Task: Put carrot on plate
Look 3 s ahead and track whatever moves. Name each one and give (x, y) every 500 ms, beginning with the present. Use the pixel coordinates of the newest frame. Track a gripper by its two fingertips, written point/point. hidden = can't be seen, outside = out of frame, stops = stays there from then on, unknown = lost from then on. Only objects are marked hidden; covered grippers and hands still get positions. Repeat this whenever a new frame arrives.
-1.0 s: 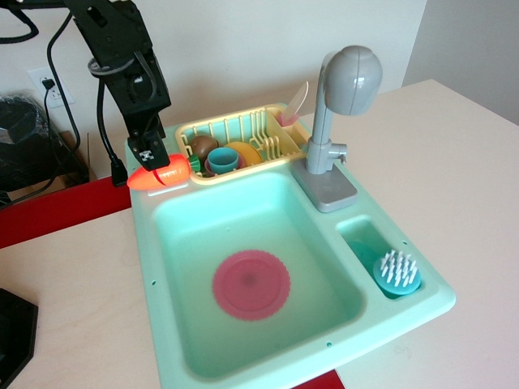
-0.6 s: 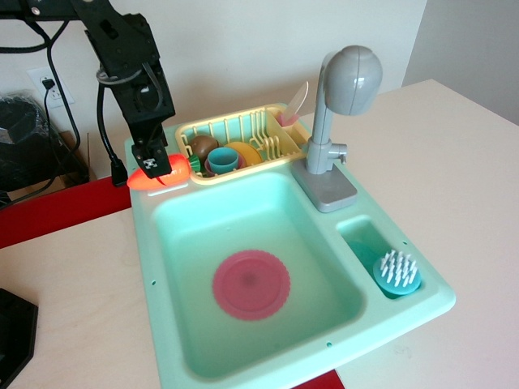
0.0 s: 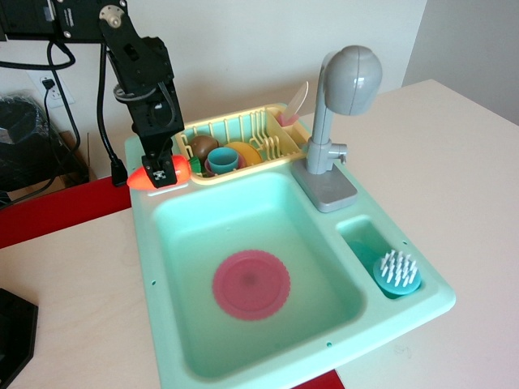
orange toy carrot: (164, 173) (164, 175) (188, 177) (218, 217) (247, 263) (252, 268) (254, 271)
black robot gripper: (165, 186)/(158, 164) (164, 188)/(160, 170) (185, 195)/(180, 177) (216, 238)/(211, 217) (247, 284)/(245, 263) (253, 289)/(250, 266) (255, 294)/(252, 266)

